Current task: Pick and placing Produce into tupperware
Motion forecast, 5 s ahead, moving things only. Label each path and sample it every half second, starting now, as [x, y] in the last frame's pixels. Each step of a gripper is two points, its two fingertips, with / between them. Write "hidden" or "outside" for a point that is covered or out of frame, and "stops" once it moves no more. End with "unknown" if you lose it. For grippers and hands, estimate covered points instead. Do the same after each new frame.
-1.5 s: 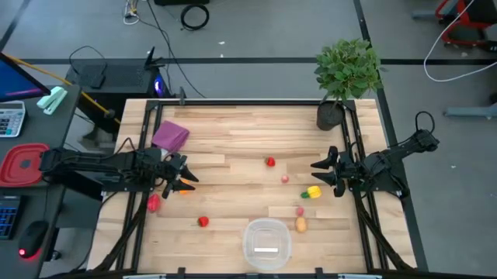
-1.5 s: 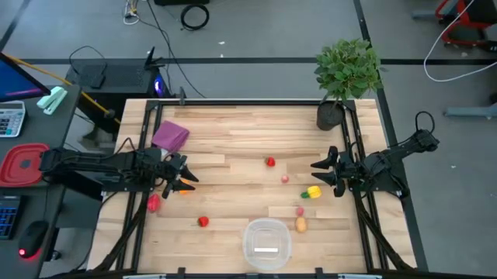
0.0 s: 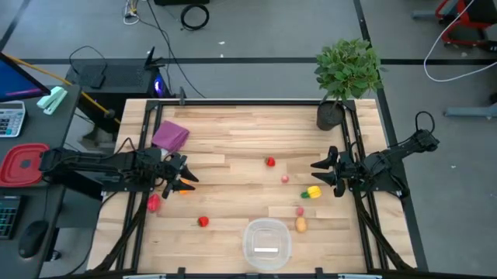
robot's left gripper: [198, 182]/[195, 189] [198, 182]/[195, 189] [198, 182]/[195, 189] [198, 182]/[195, 189] [199, 181]/[196, 189] [199, 181]/[196, 188] [202, 166]/[199, 174] [186, 164]/[188, 172] [177, 177]/[177, 186] [175, 181]/[173, 190] [179, 181]/[177, 190]

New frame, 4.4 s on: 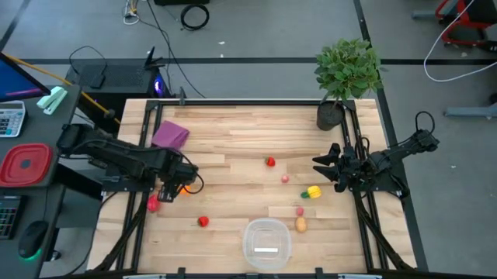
robot's left gripper: [175, 180]/[173, 189] [178, 180]/[176, 189] [201, 171]/[199, 181] [212, 163]/[212, 173] stops
robot's right gripper: [313, 167]/[312, 159] [313, 167]/[312, 159] [315, 163]/[314, 154] [287, 167]/[290, 158] [276, 160]/[279, 152] [275, 167]/[277, 159] [273, 163]/[275, 156] [269, 166]/[271, 158] stops

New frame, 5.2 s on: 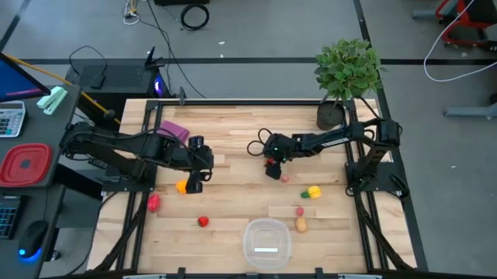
red strawberry: [269, 162] [270, 161] [271, 161] [269, 167] [270, 194] [273, 227] [269, 241] [271, 240] stops
robot's left gripper: [212, 163]/[212, 173] [212, 163]/[212, 173] [212, 163]/[212, 173] [212, 163]/[212, 173] [213, 163]/[212, 173] [216, 164]/[217, 173] [219, 169]/[222, 178] [226, 174]/[229, 182] [229, 174]/[232, 182] [230, 174]/[232, 183] [231, 178]/[233, 187]
robot's right gripper: [264, 165]/[268, 154] [267, 166]/[270, 156] [268, 165]/[271, 157] [265, 165]/[268, 157] [266, 205]/[267, 196] [268, 235]/[269, 226] [266, 246]/[264, 234] [270, 250]/[268, 239] [269, 249]/[266, 235] [267, 223]/[267, 209] [285, 188]/[289, 177]

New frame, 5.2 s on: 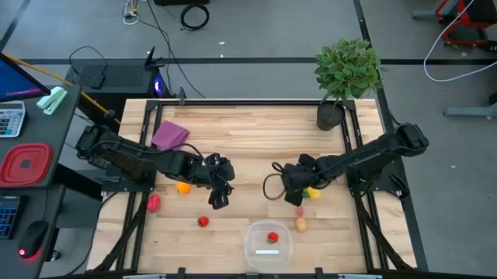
small pink fruit: hidden hidden hidden hidden hidden [284, 220] [279, 239] [274, 252] [273, 257] stops
robot's right gripper: [288, 185]/[292, 175] [280, 180]/[284, 171] [282, 182]/[286, 173] [283, 183]/[287, 174] [284, 180]/[285, 178] [281, 214]/[281, 211] [277, 247]/[277, 243] [272, 257]/[271, 248] [272, 233]/[273, 222] [294, 215]/[299, 207] [298, 214]/[304, 206]

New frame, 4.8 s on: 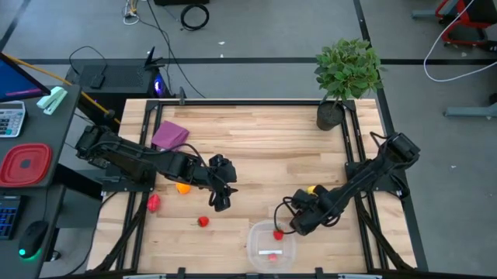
small pink fruit: hidden hidden hidden [283, 226] [280, 239] [278, 251] stops
robot's right gripper: [299, 213]/[305, 205] [297, 215]/[303, 208] [296, 212]/[300, 207] [290, 215]/[291, 211] [279, 247]/[279, 242] [277, 256]/[277, 251] [276, 256]/[275, 248] [273, 253]/[273, 244] [281, 247]/[281, 238] [307, 245]/[305, 234] [308, 244]/[303, 229]

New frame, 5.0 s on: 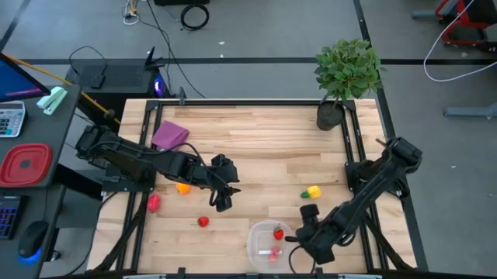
red strawberry: [278, 233] [278, 233] [278, 233] [278, 233] [278, 233] [277, 234] [276, 234] [276, 234] [274, 237] [264, 240] [256, 237]
small pink fruit: [273, 257] [273, 257] [273, 257] [273, 257] [273, 257] [272, 257] [271, 258] [271, 259] [271, 259] [275, 254] [265, 249]
small pink fruit: [276, 250] [276, 250] [276, 250] [276, 250] [276, 250] [275, 251] [274, 251] [274, 252] [274, 252] [284, 245] [280, 236]
robot's right gripper: [308, 244]/[303, 229] [305, 242]/[302, 227] [305, 237]/[302, 223] [304, 235]/[302, 221] [303, 233]/[301, 223] [302, 233]/[301, 226] [301, 234]/[300, 223] [292, 231]/[292, 215] [290, 232]/[292, 218] stops

